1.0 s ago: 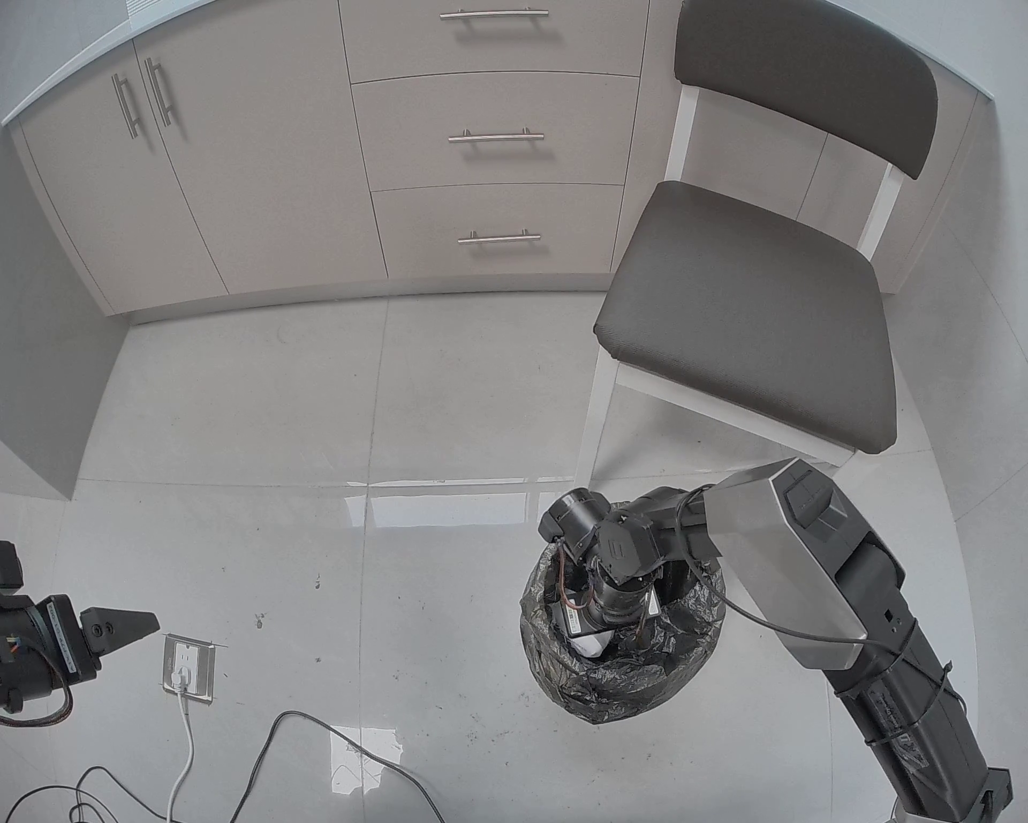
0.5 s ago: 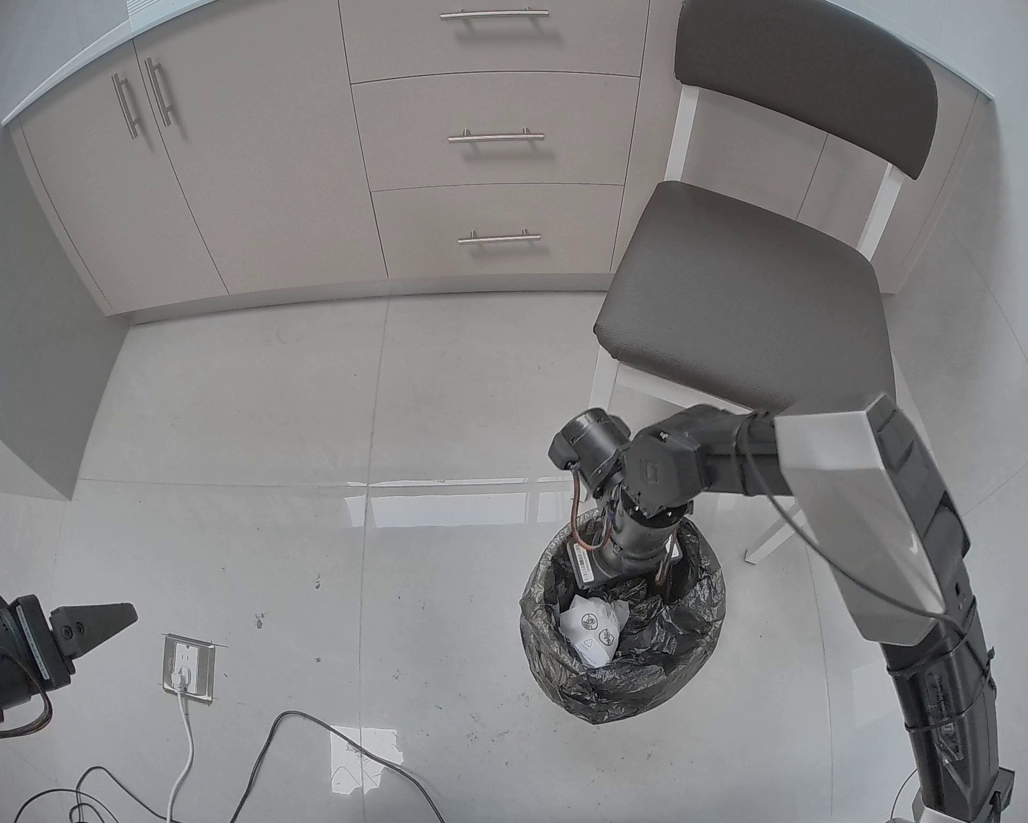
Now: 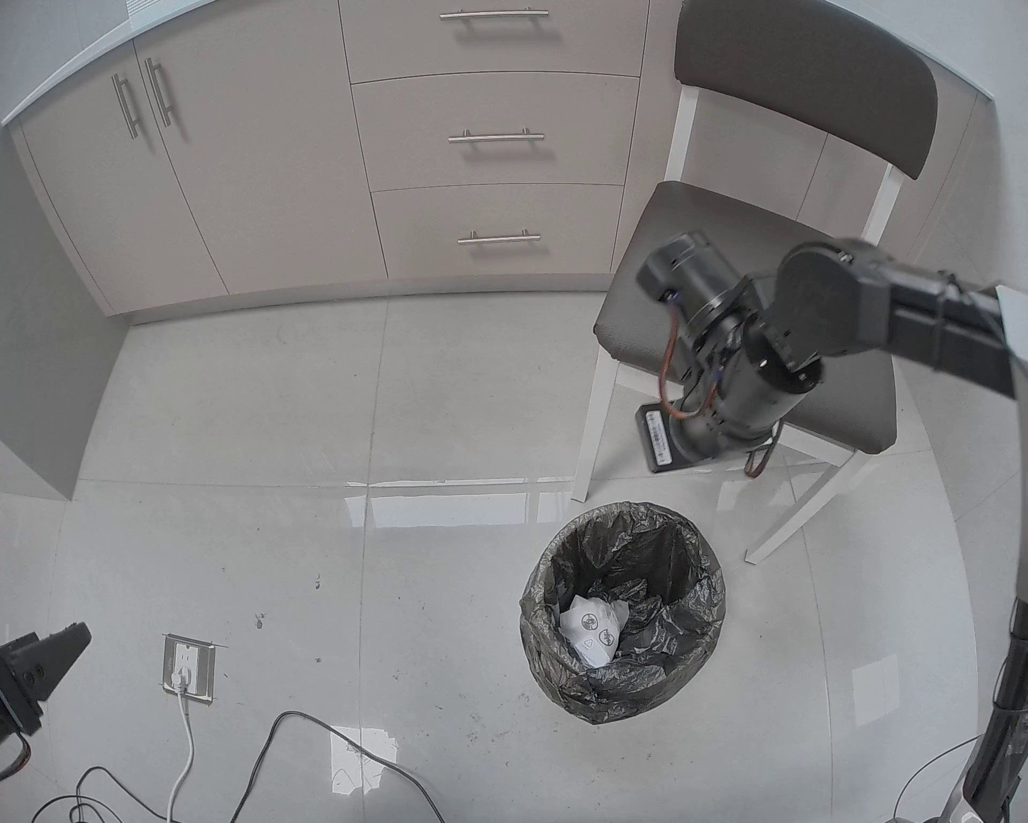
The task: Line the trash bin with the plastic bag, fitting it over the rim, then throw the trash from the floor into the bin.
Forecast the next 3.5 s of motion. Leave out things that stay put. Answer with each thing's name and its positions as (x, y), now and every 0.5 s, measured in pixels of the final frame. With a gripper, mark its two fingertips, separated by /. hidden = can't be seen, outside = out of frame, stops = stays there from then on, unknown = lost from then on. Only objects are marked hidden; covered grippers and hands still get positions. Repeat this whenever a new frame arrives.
robot's left gripper: (39, 641)/(86, 632) (25, 700)/(95, 735) (18, 675)/(85, 701) (44, 687)/(117, 726) stops
robot's right gripper: (673, 459)/(677, 458) (829, 351)/(833, 351) (1000, 294)/(1003, 293) outside outside outside outside (993, 677)/(995, 675)

